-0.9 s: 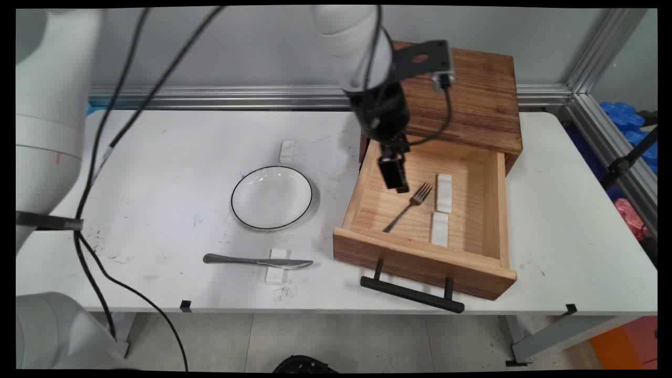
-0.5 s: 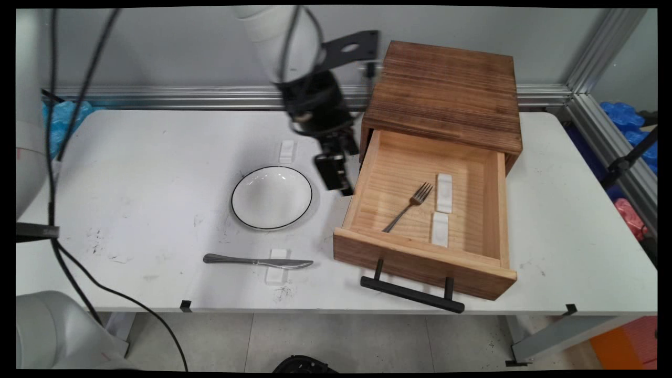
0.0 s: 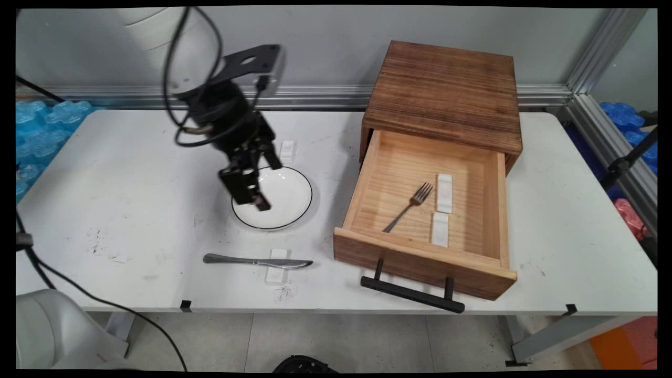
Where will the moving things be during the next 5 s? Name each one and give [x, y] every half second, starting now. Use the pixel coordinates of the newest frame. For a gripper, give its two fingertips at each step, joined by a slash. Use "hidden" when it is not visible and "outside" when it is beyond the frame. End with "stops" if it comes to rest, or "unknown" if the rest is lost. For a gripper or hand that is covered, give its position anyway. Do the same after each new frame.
silver table knife: [258, 261] [258, 261] [258, 261] [258, 261] [258, 261] [258, 261] [258, 262] [257, 263] [253, 260] [242, 247] [222, 224]
black robot gripper: [265, 207]/[277, 166] [229, 230]/[244, 189] [213, 254]/[230, 212] [217, 269]/[233, 227] [228, 275]/[244, 234] [237, 280]/[252, 239] [240, 277]/[253, 243] [244, 266]/[248, 258] [241, 262]/[244, 256] [230, 250]/[233, 243] [210, 227]/[214, 219]

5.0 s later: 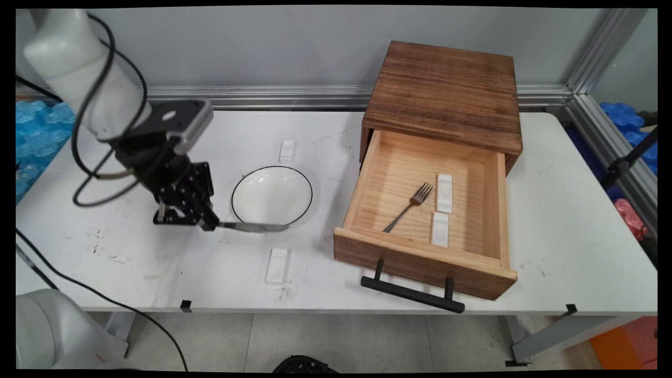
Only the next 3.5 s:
silver table knife: [222, 224] [264, 186] [329, 162] [383, 168] [415, 190] [427, 209] [431, 219] [429, 224]
black robot gripper: [210, 227]/[214, 219] [247, 190]/[250, 183] [309, 166]/[312, 159] [364, 172]/[366, 165] [397, 193]/[399, 186] [411, 211]/[412, 204] [414, 220]/[416, 214] [414, 225]/[415, 218]

